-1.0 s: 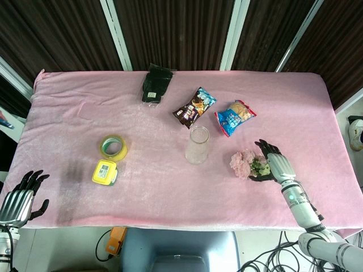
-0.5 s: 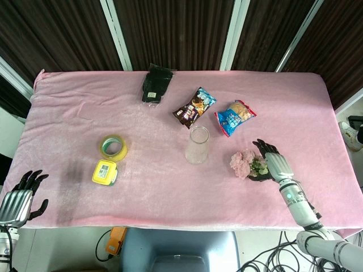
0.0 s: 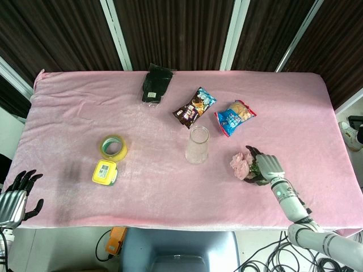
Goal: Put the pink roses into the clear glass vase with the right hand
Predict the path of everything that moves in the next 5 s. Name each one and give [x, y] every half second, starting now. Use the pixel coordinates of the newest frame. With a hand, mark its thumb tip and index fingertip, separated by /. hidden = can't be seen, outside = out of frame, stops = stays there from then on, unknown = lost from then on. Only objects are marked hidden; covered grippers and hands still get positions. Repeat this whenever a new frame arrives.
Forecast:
pink rose bouquet: [252, 168] [257, 156] [262, 117] [241, 83] [209, 70] [181, 81] [179, 89] [181, 96] [185, 105] [193, 118] [197, 121]
left robot hand: [42, 199]/[43, 175] [41, 200]/[42, 175] [41, 200]/[42, 175] [40, 200]/[41, 175] [37, 199]/[37, 174] [34, 198]/[33, 173] stops
right robot hand: [244, 180]/[246, 146] [246, 159]/[255, 139] [259, 127]/[269, 97] [241, 95]/[251, 57] [207, 81]/[216, 44] [180, 91]/[184, 57] [179, 99]/[181, 66] [180, 105]/[182, 73] [185, 115]/[182, 83] [198, 130]/[189, 86] [212, 139]/[216, 93]

